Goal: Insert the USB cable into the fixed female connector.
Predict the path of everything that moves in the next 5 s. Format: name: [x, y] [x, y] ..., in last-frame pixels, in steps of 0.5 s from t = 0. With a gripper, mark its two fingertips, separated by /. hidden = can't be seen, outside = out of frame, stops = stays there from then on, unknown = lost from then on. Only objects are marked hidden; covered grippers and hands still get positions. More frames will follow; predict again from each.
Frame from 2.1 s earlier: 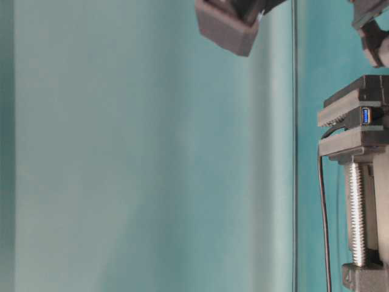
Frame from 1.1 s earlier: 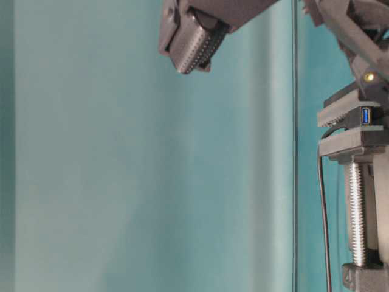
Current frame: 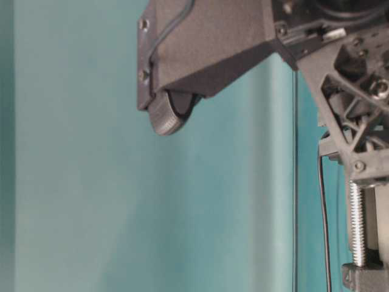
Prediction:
right gripper: [384, 120]/[383, 108] [379, 123]/[378, 111] [378, 122]/[377, 110] [377, 122]/[375, 110] [375, 122]/[374, 109] stops

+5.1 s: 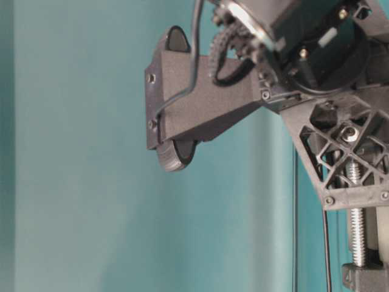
right gripper: [373, 122]/[372, 109] [373, 122]/[372, 109] [373, 121]/[372, 109] [372, 120]/[371, 108] [372, 120]/[371, 108] [372, 120]/[371, 108] [372, 120]/[371, 108] [372, 120]/[371, 108] [372, 120]/[371, 108] [372, 122]/[371, 106] [371, 131]/[370, 99]

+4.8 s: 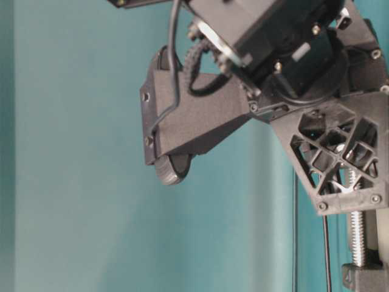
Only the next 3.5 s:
right gripper: [372, 131]/[370, 99] [370, 133]/[369, 97] [372, 131]/[370, 95] [380, 128]/[377, 93] [378, 123]/[374, 91] [362, 111]/[365, 92] [331, 75]/[343, 68] [308, 41]/[319, 35]

